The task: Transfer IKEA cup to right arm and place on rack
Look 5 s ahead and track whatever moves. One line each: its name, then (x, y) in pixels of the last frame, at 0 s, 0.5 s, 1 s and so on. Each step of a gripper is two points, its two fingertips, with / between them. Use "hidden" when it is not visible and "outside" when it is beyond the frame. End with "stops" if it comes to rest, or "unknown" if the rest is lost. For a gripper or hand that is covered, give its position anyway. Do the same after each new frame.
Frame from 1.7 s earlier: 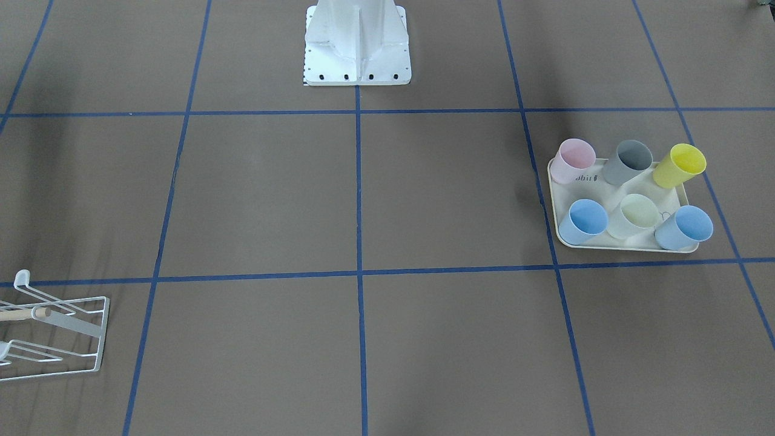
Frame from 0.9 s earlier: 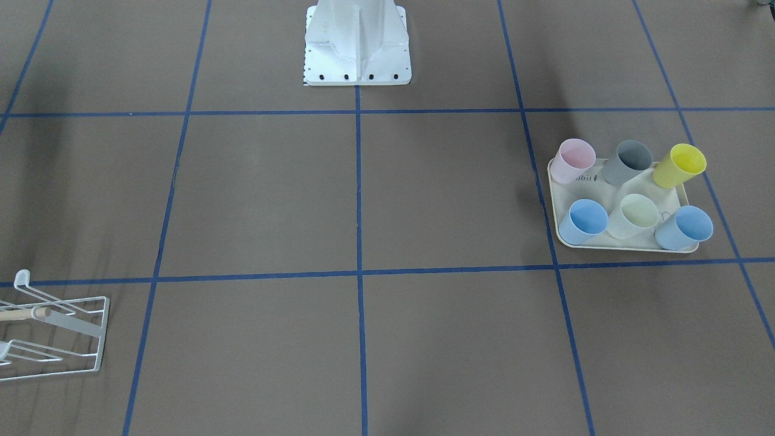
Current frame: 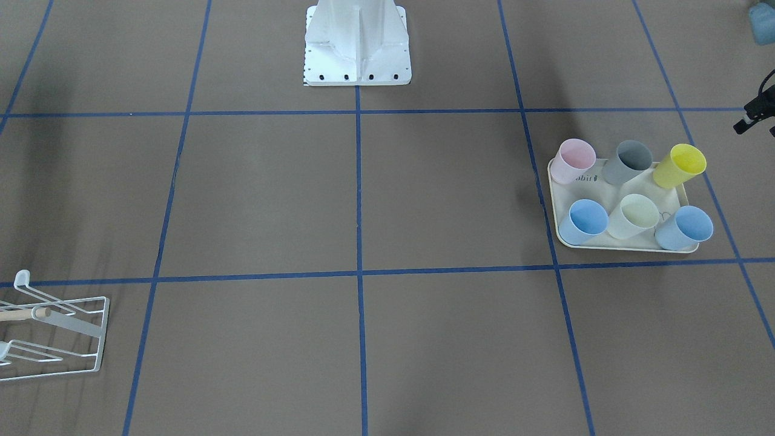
yellow cup: (679, 166) (679, 166) (679, 166) (680, 165) (681, 164) (682, 163) (699, 156) (707, 147) (629, 145) (551, 143) (450, 130)
robot's left gripper: (771, 135)/(737, 132) (748, 147)/(715, 145) (732, 156)/(700, 154) (720, 161)/(688, 158) (703, 166)/(685, 164) (691, 166)/(690, 166) (718, 156)/(717, 156) (736, 146)/(735, 146) (692, 147)/(691, 147) (570, 141)/(569, 141) (463, 123)/(462, 123)
robot's right gripper: outside outside outside outside outside outside outside (18, 171)/outside (118, 182)/(76, 204) (233, 178)/(192, 198) (276, 159)/(239, 179)

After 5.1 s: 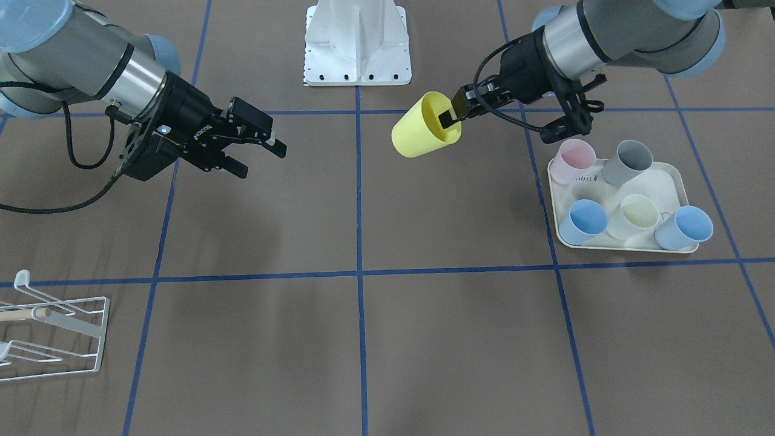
yellow cup: (425, 126) (402, 111) (379, 97) (392, 64) (404, 31) (398, 23) (392, 14) (386, 7) (384, 7) stops
robot's left gripper: (444, 122)/(443, 122) (404, 108)/(403, 109) (396, 89)/(395, 89) (405, 59)/(405, 59) (417, 20)/(417, 21) (417, 2)/(417, 2) outside outside stops
robot's right gripper: (283, 154)/(247, 173) (306, 120)/(284, 145) (312, 64)/(302, 104) (331, 14)/(328, 67) outside/(347, 47) outside/(358, 38) outside/(363, 37) outside/(365, 34) outside/(367, 27) outside/(369, 23) outside/(368, 19)

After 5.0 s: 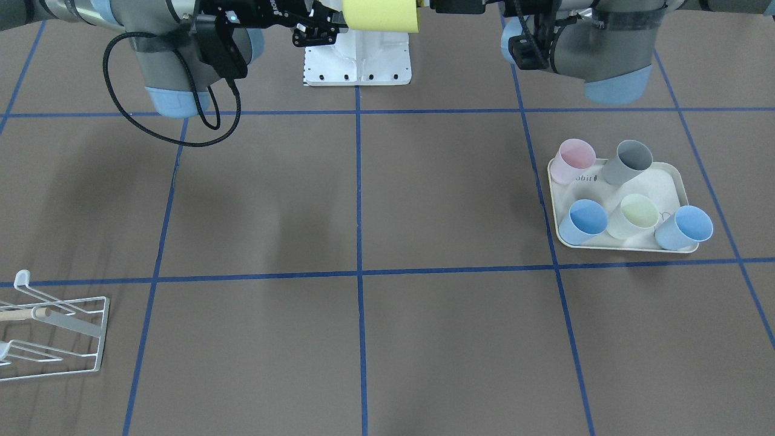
yellow cup: (380, 4) (337, 45) (294, 87) (211, 138) (112, 193) (25, 238) (0, 233) (3, 240) (7, 250) (13, 268) (20, 275)
robot's left gripper: outside outside/(416, 6) (452, 35)/(457, 40) (491, 88)/(490, 90) (507, 115)/(503, 120) (529, 140)/(528, 149) (534, 146)/(534, 157) stops
robot's right gripper: outside/(368, 19) outside/(353, 23) (280, 48)/(286, 84) (211, 140)/(200, 166) (91, 191)/(71, 206) (10, 218)/outside outside outside (4, 230)/outside (10, 252)/outside (15, 257)/outside

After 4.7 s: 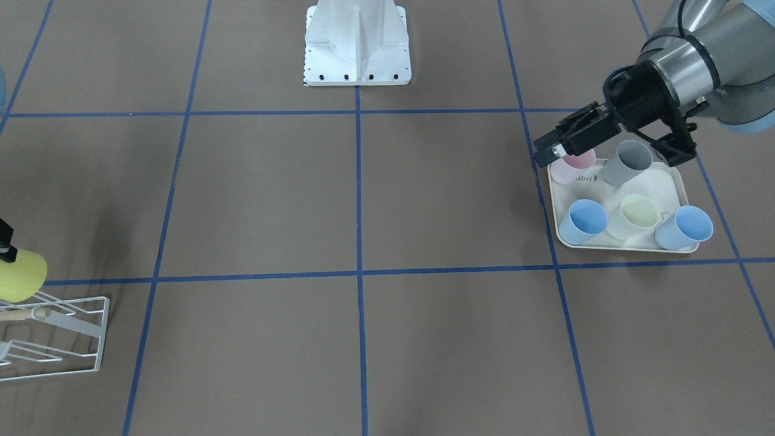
yellow cup: (16, 275) (22, 275) (29, 276) (34, 279) (39, 283) stops
robot's left gripper: (535, 149)/(536, 160) (534, 147)/(535, 158) (534, 146)/(534, 157) (558, 151)/(557, 161) (593, 156)/(586, 165) (635, 154)/(623, 156) (692, 169)/(673, 161) (724, 185)/(694, 180) (692, 162)/(660, 162) (678, 148)/(646, 148) (675, 152)/(642, 153)
robot's right gripper: (11, 256)/outside (21, 257)/outside (33, 259)/outside (39, 256)/outside (43, 251)/outside (56, 237)/outside (67, 231)/(7, 240) (75, 228)/(15, 238) (80, 227)/(21, 237) (86, 226)/(28, 236) (87, 226)/(29, 236)

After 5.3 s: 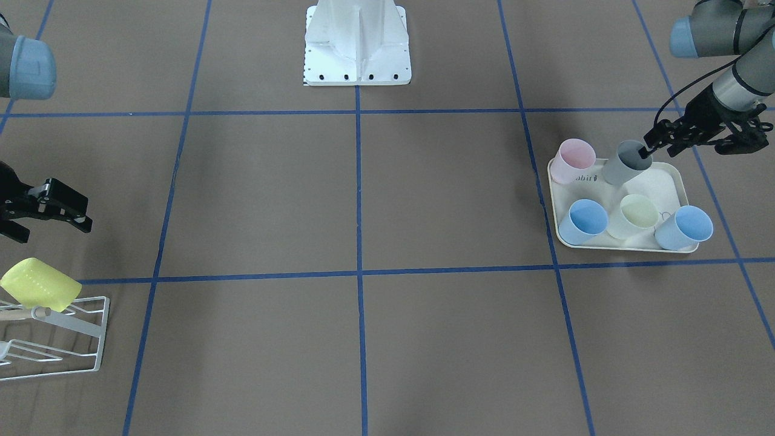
grey cup: (627, 162) (627, 163) (626, 163) (632, 151) (640, 133) (582, 127) (485, 117) (418, 98) (405, 82) (392, 67) (388, 42)
robot's left gripper: (670, 154)/(641, 155) (656, 157)/(634, 157) (643, 161)/(640, 161) (653, 155)/(652, 155) (666, 130)/(665, 130) (629, 126)/(628, 126) (507, 115)/(506, 115) (432, 99)/(432, 98) (415, 85)/(415, 85) (409, 69)/(409, 69) (405, 41)/(405, 40)
robot's right gripper: (87, 227)/(29, 237) (88, 227)/(30, 237) (91, 227)/(33, 236) (94, 226)/(37, 236) (107, 223)/(50, 235) (177, 216)/(129, 226) (228, 196)/(191, 208) (254, 153)/(228, 174) (273, 104)/(255, 136) (302, 54)/(297, 95) (321, 20)/(324, 68)

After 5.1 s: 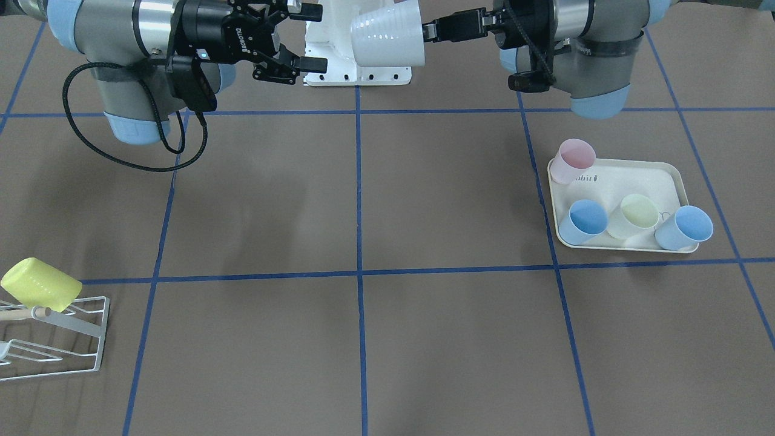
grey cup: (387, 35) (379, 33) (370, 31) (361, 29) (354, 28) (347, 26) (330, 31) (245, 110) (164, 162) (83, 195) (29, 218)
robot's left gripper: (402, 36)/(402, 36) (389, 28)/(389, 28) (381, 27)/(381, 27) (377, 28)/(377, 28) (376, 26)/(376, 26) (376, 26)/(377, 25) (412, 38)/(422, 33) (479, 89)/(482, 82) (559, 147)/(554, 138) (672, 195)/(652, 188) (738, 209)/(703, 206)
robot's right gripper: (323, 16)/(328, 65) (332, 5)/(338, 57) (342, 1)/(347, 53) (346, 3)/(352, 54) (351, 7)/(356, 51) (348, 7)/(353, 46) (320, 17)/(327, 55) (236, 97)/(237, 129) (165, 157)/(152, 184) (81, 186)/(59, 211) (5, 208)/outside

